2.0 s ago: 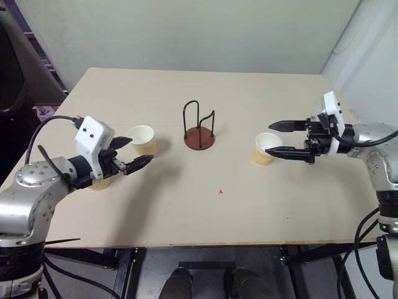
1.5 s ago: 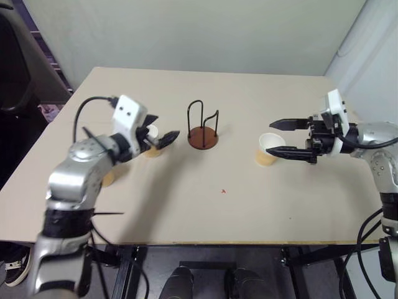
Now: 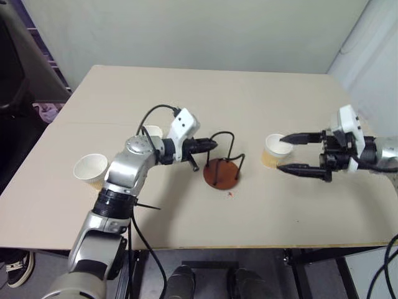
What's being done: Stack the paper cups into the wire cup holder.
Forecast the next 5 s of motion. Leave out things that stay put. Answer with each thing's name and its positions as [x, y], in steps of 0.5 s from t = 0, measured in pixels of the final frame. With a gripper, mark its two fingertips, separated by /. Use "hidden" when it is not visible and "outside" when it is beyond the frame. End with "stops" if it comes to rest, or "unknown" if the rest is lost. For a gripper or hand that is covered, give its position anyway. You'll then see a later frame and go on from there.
black wire cup holder with wooden base: [223, 163] [226, 172] [229, 181] [228, 181] [227, 182] [224, 183] [222, 182] [220, 182] [216, 182] stops
yellow paper cup: [276, 150] [274, 149] [271, 148] [270, 147] [269, 131] [259, 119] [238, 151] [223, 178] [218, 178] stops
yellow paper cup: [95, 172] [93, 174] [91, 176] [90, 177] [87, 180] [85, 182] [84, 183] [81, 183] [75, 185] [76, 183] [83, 177]
yellow paper cup: [151, 141] [149, 142] [146, 143] [144, 144] [142, 145] [140, 146] [138, 146] [135, 147] [129, 148] stops
left gripper: [218, 145]/[215, 142] [223, 163]/[217, 149] [228, 181]/[219, 156] [208, 173]/[196, 148] [191, 174]/[179, 149] [181, 174]/[168, 149] [181, 176]/[168, 151] [165, 179]/[151, 154] [101, 187]/[84, 159] [77, 193]/[61, 168] [88, 187]/[78, 173]
right gripper: [277, 167]/[279, 140] [276, 168]/[279, 142] [275, 169]/[279, 144] [266, 160]/[269, 144] [263, 140]/[273, 130] [255, 131]/[273, 119] [239, 160]/[248, 142] [233, 178]/[228, 148] [212, 167]/[208, 132] [192, 160]/[192, 125] [201, 171]/[199, 135]

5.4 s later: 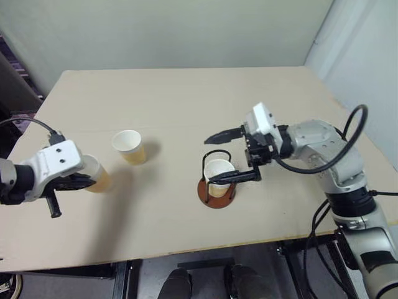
yellow paper cup: [89, 173] [175, 137] [207, 149] [220, 165] [221, 173] [223, 174] stops
yellow paper cup: [130, 147] [132, 147] [132, 148] [134, 147] [132, 148] [135, 146] [137, 141] [142, 140] [197, 132] [220, 147] [225, 166]
left gripper: [96, 182]/[92, 177] [172, 151]/[166, 143] [204, 161]/[201, 153] [216, 174]/[217, 165] [218, 151]/[217, 123] [169, 149]/[162, 124] [146, 148]/[138, 133] [150, 148]/[144, 141] [200, 147]/[191, 134] [220, 161]/[214, 149] [229, 168]/[235, 141]
right gripper: [208, 179]/[204, 143] [259, 169]/[254, 135] [273, 167]/[269, 133] [274, 167]/[271, 133] [269, 164]/[266, 130] [264, 166]/[260, 133] [264, 168]/[261, 135] [267, 169]/[266, 136] [276, 170]/[276, 137] [287, 169]/[289, 136] [283, 165]/[286, 132]

